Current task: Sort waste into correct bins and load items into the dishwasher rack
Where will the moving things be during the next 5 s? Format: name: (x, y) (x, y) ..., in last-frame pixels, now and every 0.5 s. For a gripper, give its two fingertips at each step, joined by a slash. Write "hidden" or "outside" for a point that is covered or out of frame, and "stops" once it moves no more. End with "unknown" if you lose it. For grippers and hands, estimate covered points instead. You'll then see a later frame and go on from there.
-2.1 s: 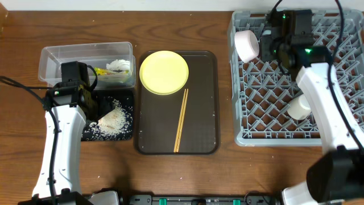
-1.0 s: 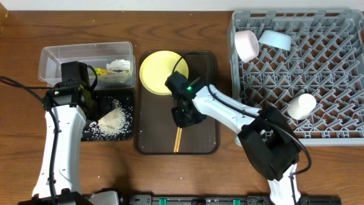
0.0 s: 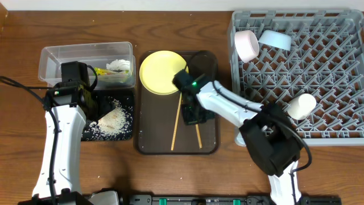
wooden chopstick: (195, 113) (213, 107) (231, 101) (242, 97) stops
wooden chopstick: (177, 119) (177, 119) (177, 119) (177, 119) (177, 119) (180, 119) (194, 112) (222, 88) (248, 88) (242, 95) (242, 96)
robot's right gripper: (197, 121)/(197, 121) (234, 89)/(234, 89) (244, 101)/(248, 101) (234, 75)/(243, 74) (183, 102)/(195, 98) (175, 118)/(184, 115) (190, 115)/(190, 115) (229, 75)/(229, 75) (249, 85)/(249, 85) (241, 86)/(249, 86) (192, 55)/(206, 51)

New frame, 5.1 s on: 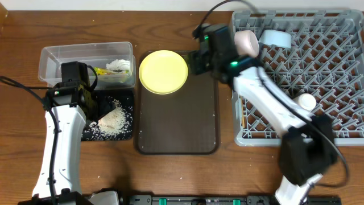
yellow plate: (164, 72) (163, 72) (167, 83) (221, 53) (268, 61) (271, 77) (268, 80) stops
robot's left gripper: (87, 121)/(107, 107) (87, 121)/(107, 107) (87, 121)/(107, 107) (87, 121)/(107, 107) (87, 121)/(107, 107) (87, 121)/(107, 107) (87, 121)/(107, 107) (105, 112)/(127, 104) (104, 122)/(128, 116) (94, 128)/(122, 122) (93, 128)/(122, 122)
robot's right gripper: (184, 59)/(198, 55) (181, 72)/(190, 71) (191, 76)/(191, 76) (248, 41)/(248, 41) (301, 49)/(301, 49) (297, 56)/(297, 56) (269, 64)/(286, 60) (284, 74)/(310, 79) (266, 94)/(295, 97) (268, 116)/(298, 121) (266, 138)/(296, 143)

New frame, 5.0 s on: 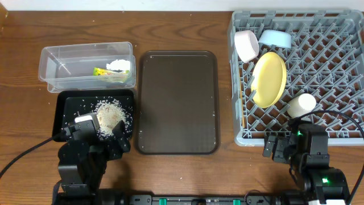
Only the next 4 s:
robot's left gripper: (93, 128)/(122, 122) (93, 128)/(122, 122) (94, 128)/(123, 122) (94, 128)/(123, 122) (94, 128)/(123, 122) (94, 128)/(123, 122) (95, 131)/(123, 125) (96, 117)/(123, 112) (97, 119)/(124, 114)
robot's right gripper: (266, 138)/(296, 143) (270, 131)/(301, 135) (273, 116)/(307, 117) (269, 116)/(302, 116) stops

